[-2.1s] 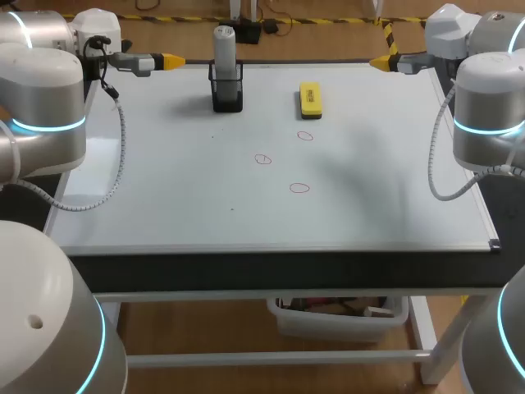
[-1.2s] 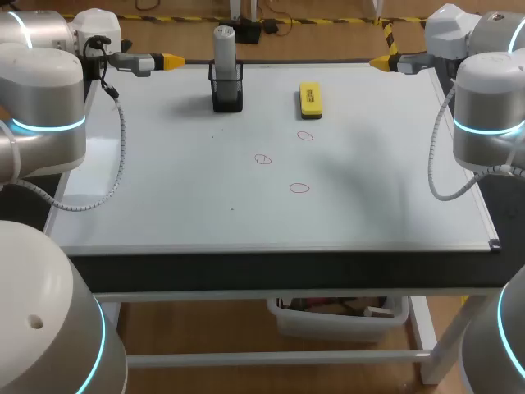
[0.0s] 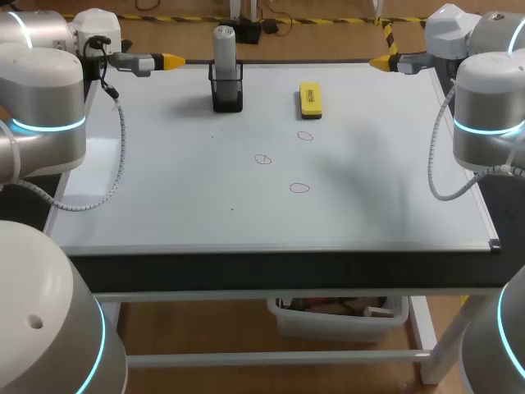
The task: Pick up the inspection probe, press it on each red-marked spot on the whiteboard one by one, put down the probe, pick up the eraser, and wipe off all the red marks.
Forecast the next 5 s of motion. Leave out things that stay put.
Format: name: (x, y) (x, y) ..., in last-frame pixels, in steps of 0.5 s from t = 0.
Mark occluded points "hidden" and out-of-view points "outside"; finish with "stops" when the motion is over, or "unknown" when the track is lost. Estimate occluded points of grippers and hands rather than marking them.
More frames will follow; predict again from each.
gray cylindrical inspection probe: (226, 65) (226, 65) (226, 65) (226, 65) (226, 65) (226, 65) (226, 64) (226, 63) (225, 57) (223, 49) (215, 31)
robot's left gripper: (154, 51) (162, 45) (177, 41) (199, 42) (214, 43) (229, 46) (236, 46) (236, 46) (235, 46) (233, 31) (226, 8)

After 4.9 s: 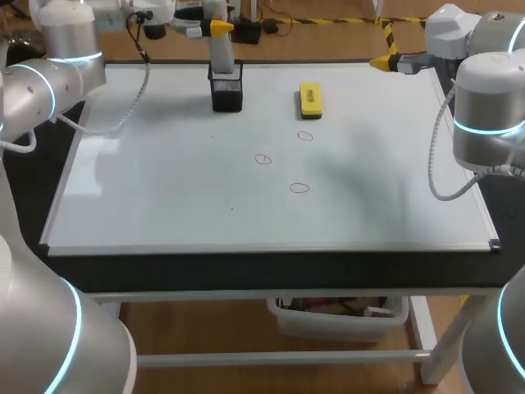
gray cylindrical inspection probe: (219, 34) (200, 18) (171, 38) (153, 58) (148, 66) (146, 73) (146, 77) stops
robot's left gripper: (227, 14) outside (178, 18) (162, 42) (152, 55) stops
robot's right gripper: (397, 44) (397, 44) (397, 44) (397, 44) (397, 44) (390, 54) (360, 55) (327, 64) (324, 64) (325, 59) (318, 64)

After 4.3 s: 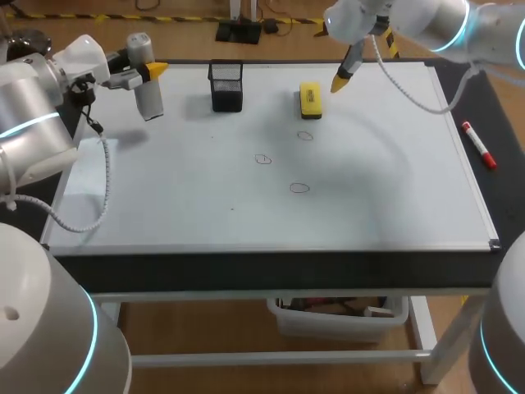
robot's right gripper: (325, 64) (322, 61) (315, 70) (311, 84) (313, 92) (313, 96) (311, 94) (313, 97) (315, 96) (319, 98) (315, 101)

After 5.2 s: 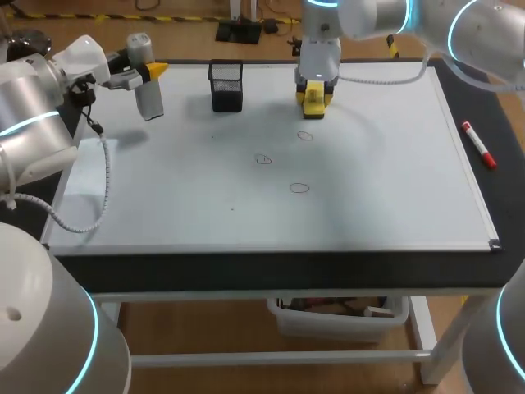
gray cylindrical inspection probe: (146, 77) (146, 77) (146, 77) (146, 77) (146, 77) (167, 86) (194, 97) (220, 107) (241, 113) (249, 116) (256, 118)
yellow whiteboard eraser: (314, 99) (332, 95) (350, 90) (370, 96) (379, 101) stops
robot's left gripper: (151, 58) (151, 58) (151, 58) (151, 58) (151, 58) (157, 58) (204, 75) (228, 90) (250, 95) (263, 99) (268, 102)
robot's right gripper: (315, 101) (320, 95) (347, 90) (374, 101) (382, 104) stops

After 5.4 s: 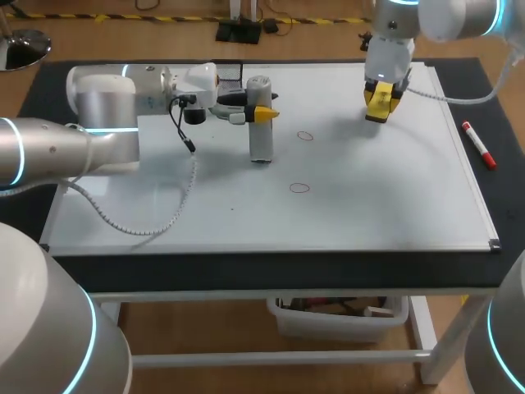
gray cylindrical inspection probe: (260, 119) (260, 120) (249, 115) (222, 104) (195, 94) (170, 90) (153, 87) stops
yellow whiteboard eraser: (381, 102) (381, 102) (381, 102) (381, 102) (381, 102) (381, 102) (370, 107) (336, 121) (289, 139) (260, 149) (251, 153)
robot's left gripper: (272, 102) (272, 103) (271, 100) (238, 83) (200, 74) (172, 70) (159, 69) stops
robot's right gripper: (382, 104) (382, 104) (382, 104) (382, 104) (382, 104) (382, 104) (382, 104) (333, 124) (287, 140) (257, 149) (251, 154)

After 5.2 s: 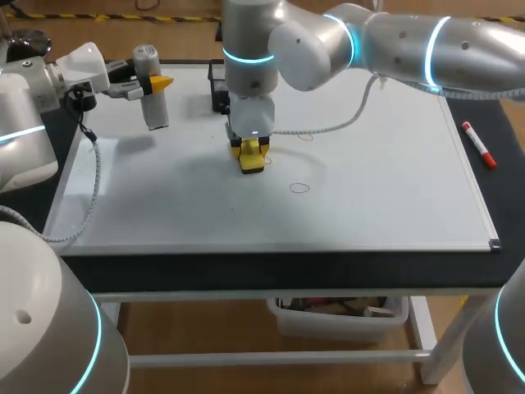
gray cylindrical inspection probe: (152, 87) (152, 87) (152, 87) (152, 87) (152, 87) (152, 87) (152, 87) (166, 88) (189, 91) (216, 93) (248, 94)
yellow whiteboard eraser: (250, 154) (260, 155) (272, 155) (286, 142) (321, 129) (366, 127) (391, 128) (397, 128) stops
robot's left gripper: (159, 69) (159, 69) (159, 69) (159, 69) (159, 69) (159, 69) (159, 69) (159, 69) (184, 73) (225, 76) (266, 78)
robot's right gripper: (250, 154) (260, 156) (272, 156) (279, 142) (321, 129) (368, 127) (395, 130) (398, 130) stops

